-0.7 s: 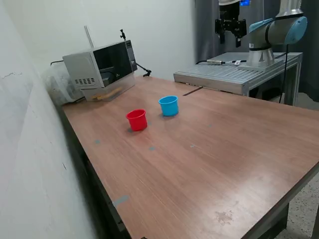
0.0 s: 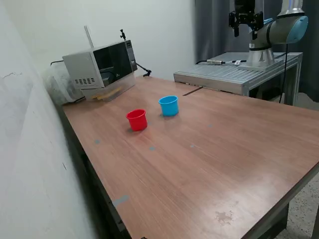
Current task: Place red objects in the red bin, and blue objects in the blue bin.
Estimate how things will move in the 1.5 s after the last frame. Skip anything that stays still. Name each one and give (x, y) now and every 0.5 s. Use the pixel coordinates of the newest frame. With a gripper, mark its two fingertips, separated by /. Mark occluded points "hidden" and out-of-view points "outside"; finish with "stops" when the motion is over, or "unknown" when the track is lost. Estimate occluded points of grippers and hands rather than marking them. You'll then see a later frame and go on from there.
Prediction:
gripper: (238, 36)/(255, 39) (245, 30)/(262, 32) (244, 26)/(261, 28) (244, 25)/(261, 27)

